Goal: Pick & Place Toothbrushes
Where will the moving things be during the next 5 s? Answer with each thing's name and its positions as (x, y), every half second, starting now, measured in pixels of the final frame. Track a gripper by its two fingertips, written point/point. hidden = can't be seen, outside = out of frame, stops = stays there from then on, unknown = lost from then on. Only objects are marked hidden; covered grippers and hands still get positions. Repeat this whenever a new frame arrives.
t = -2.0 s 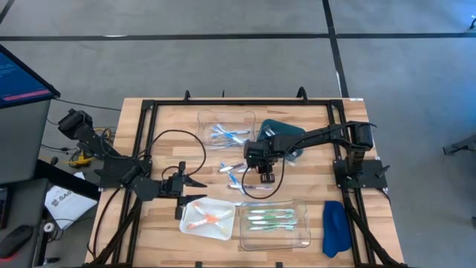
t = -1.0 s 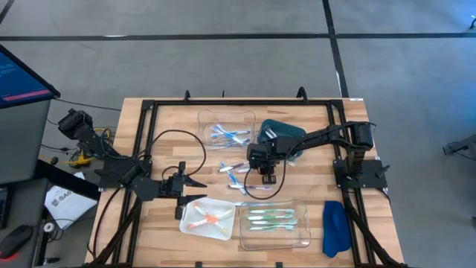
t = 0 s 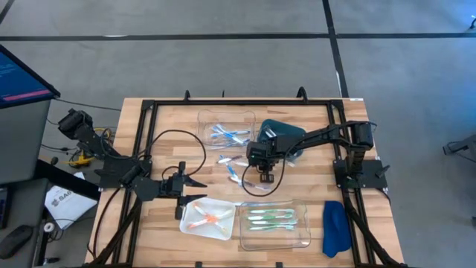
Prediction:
orange toothbrush: (254, 167) (252, 169) (244, 174) (230, 186) (215, 212) (208, 217) (207, 220) stops
robot's left gripper: (207, 187)/(207, 195) (207, 187)/(207, 195) (207, 187)/(207, 195) (207, 187)/(207, 195) (207, 187)/(207, 195) (202, 170)/(204, 176) (189, 171)/(190, 175) stops
robot's right gripper: (261, 166)/(261, 166) (261, 170)/(261, 170) (251, 169)/(251, 169) (238, 182)/(238, 182) (227, 201)/(227, 201) (221, 209)/(221, 209) (213, 215)/(213, 215) (217, 217)/(217, 217) (218, 217)/(218, 217) (219, 218)/(218, 214) (212, 221)/(210, 213)

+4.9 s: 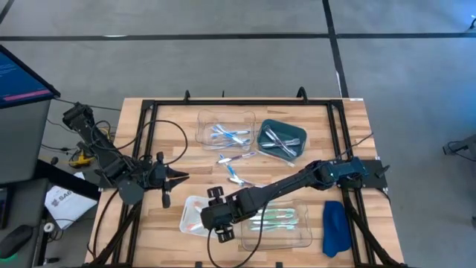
robot's left gripper: (189, 175)/(189, 177) (189, 175)/(189, 177) (189, 175)/(189, 177) (190, 175)/(191, 177) (190, 175)/(191, 177) (191, 177)/(192, 179) (195, 172)/(195, 174) (206, 173)/(207, 175) (227, 163)/(227, 165) (239, 168)/(239, 169) (240, 174)/(240, 176)
robot's right gripper: (212, 221)/(210, 212) (212, 228)/(212, 227) (211, 225)/(211, 225) (209, 221)/(209, 221) (206, 215)/(206, 215) (211, 212)/(211, 212) (220, 205)/(220, 205) (235, 176)/(235, 176) (243, 158)/(243, 158) (247, 147)/(247, 147) (250, 148)/(250, 148)

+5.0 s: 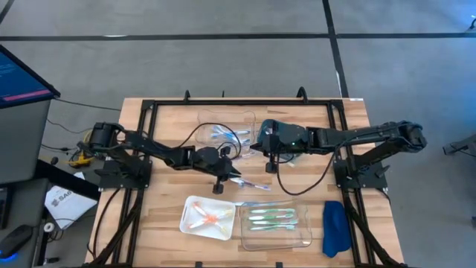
robot's left gripper: (240, 174)/(240, 176) (240, 172)/(239, 178) (240, 172)/(239, 180) (239, 172)/(238, 180) (221, 164)/(222, 172) (213, 158)/(213, 166) stops
robot's right gripper: (250, 148)/(250, 148) (251, 149)/(251, 149) (251, 150)/(251, 150) (253, 158)/(253, 158) (251, 174)/(251, 171) (248, 179)/(248, 173) (247, 187)/(247, 180) (246, 187)/(246, 177) (249, 189)/(248, 179) (248, 186)/(248, 179) (249, 182)/(249, 181)

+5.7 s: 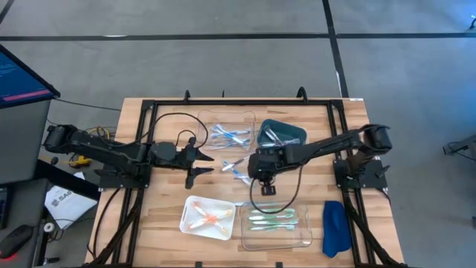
purple toothbrush: (255, 174) (264, 163) (274, 151) (281, 142) stops
robot's right gripper: (255, 177)/(255, 177) (273, 151)/(273, 151) (282, 135)/(282, 135) (281, 141)/(281, 141) (284, 142)/(284, 142) (282, 143)/(282, 140) (282, 142)/(282, 131) (272, 142)/(272, 130) (263, 154)/(262, 141) (252, 167)/(250, 154) (249, 173)/(248, 160)

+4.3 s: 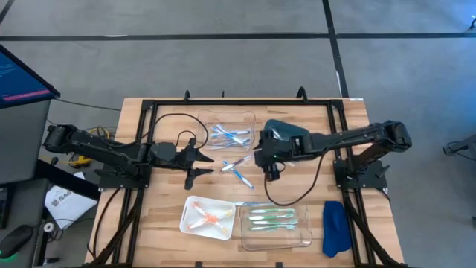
purple toothbrush: (239, 162) (239, 162) (239, 162) (239, 162) (239, 162) (239, 162) (239, 163) (240, 163) (240, 164) (240, 167) (242, 172)
blue toothbrush: (238, 174) (238, 174) (238, 174) (238, 174) (238, 174) (238, 174) (237, 175) (237, 175) (238, 177) (241, 180) (247, 184)
robot's left gripper: (214, 162)/(214, 170) (214, 162)/(214, 171) (214, 162)/(214, 171) (214, 162)/(214, 171) (214, 165)/(214, 173) (215, 169)/(214, 177) (216, 169)/(215, 177) (215, 171)/(214, 180) stops
robot's right gripper: (256, 162)/(254, 149) (249, 172)/(248, 159) (248, 173)/(247, 160) (247, 176)/(248, 163) (241, 183)/(244, 172) (243, 184)/(247, 174) (247, 182)/(249, 179) (249, 182)/(249, 182) (249, 180)/(249, 180) (251, 181)/(251, 181) (259, 183)/(259, 183)

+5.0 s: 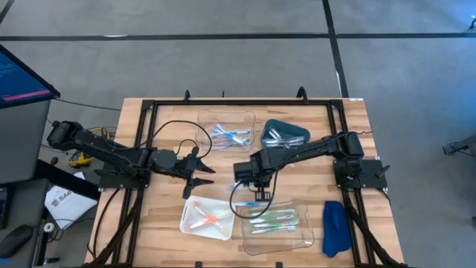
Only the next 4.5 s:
blue toothbrush: (247, 184) (258, 180) (255, 181) (249, 180) (222, 176) (205, 180) (202, 176) (202, 170) (202, 163) (201, 163)
robot's left gripper: (215, 173)/(214, 182) (215, 173)/(214, 182) (215, 173)/(214, 182) (215, 174)/(213, 182) (216, 171)/(215, 179) (216, 175)/(214, 185) (210, 172)/(208, 183) (197, 156)/(196, 168) stops
robot's right gripper: (259, 183)/(259, 183) (273, 171)/(273, 171) (272, 180)/(272, 180) (272, 178)/(272, 178) (244, 174)/(244, 174) (227, 180)/(227, 180) (228, 179)/(228, 179) (226, 169)/(226, 169) (221, 172)/(221, 172) (221, 174)/(221, 174)

